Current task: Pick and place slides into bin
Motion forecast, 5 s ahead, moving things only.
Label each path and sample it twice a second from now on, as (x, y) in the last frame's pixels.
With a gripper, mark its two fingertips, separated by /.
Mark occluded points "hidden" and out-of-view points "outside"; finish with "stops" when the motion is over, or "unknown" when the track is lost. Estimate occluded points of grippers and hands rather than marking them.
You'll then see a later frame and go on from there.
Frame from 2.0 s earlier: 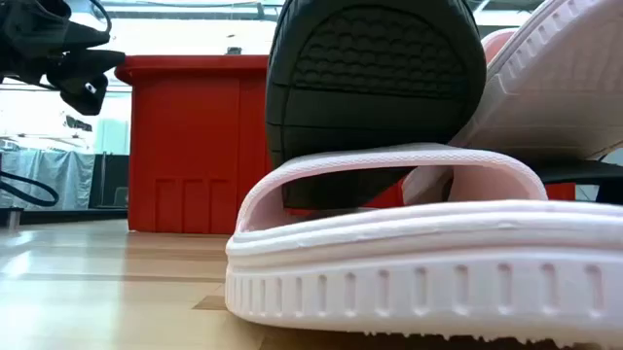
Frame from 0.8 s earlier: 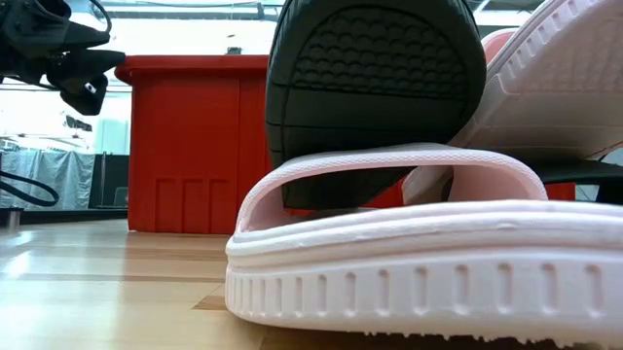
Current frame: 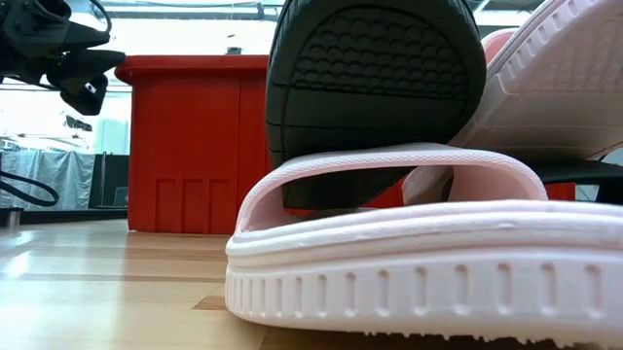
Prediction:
left gripper: (110, 37)/(126, 57) (110, 37)/(126, 57) (100, 18)/(118, 43) outside outside outside outside outside outside outside outside

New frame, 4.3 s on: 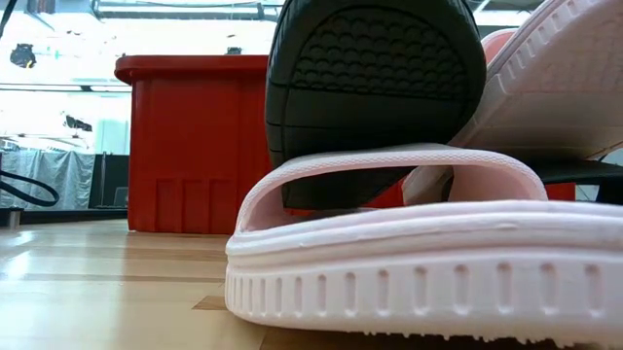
black slide sandal: (374, 92) (374, 92) (374, 92) (374, 92) (374, 92) (374, 92) (373, 91) (371, 90) (370, 88) (331, 60) (292, 32)
pink slide sandal: (428, 249) (428, 249) (428, 249) (428, 249) (428, 249) (428, 249) (423, 251) (415, 255) (407, 259) (378, 259) (348, 260)

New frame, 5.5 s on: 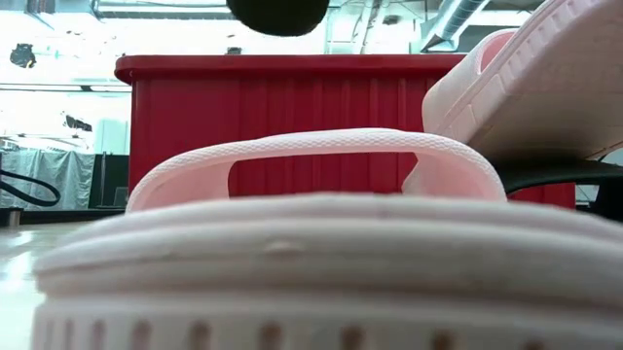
black slide sandal: (278, 4) hidden hidden (327, 23) hidden hidden hidden hidden hidden hidden hidden
left gripper: outside outside outside outside outside (289, 87)/(300, 78) (276, 107)/(288, 101) (278, 117)/(290, 111) (279, 121)/(291, 116) (280, 125)/(292, 119) (280, 126)/(292, 121)

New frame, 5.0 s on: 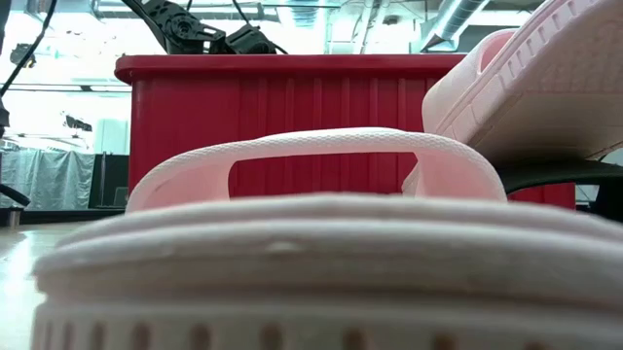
left gripper: (280, 126)/(292, 121) (280, 134)/(292, 128) (280, 134)/(292, 128) (276, 136)/(298, 128) (273, 135)/(302, 126) (270, 134)/(307, 123) (267, 132)/(311, 121) (267, 121)/(311, 109) (262, 75)/(300, 57) outside outside

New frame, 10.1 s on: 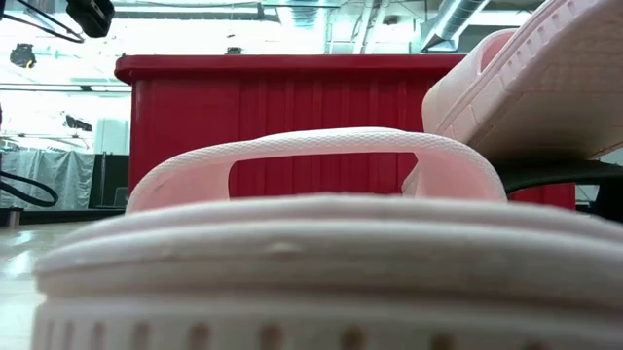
pink slide sandal: (533, 95) (533, 95) (533, 95) (533, 95) (533, 95) (533, 95) (533, 95) (532, 102) (527, 118) stops
right gripper: outside outside outside outside outside outside outside outside (501, 126)/(584, 131) (515, 125)/(583, 129) (538, 122)/(583, 126)

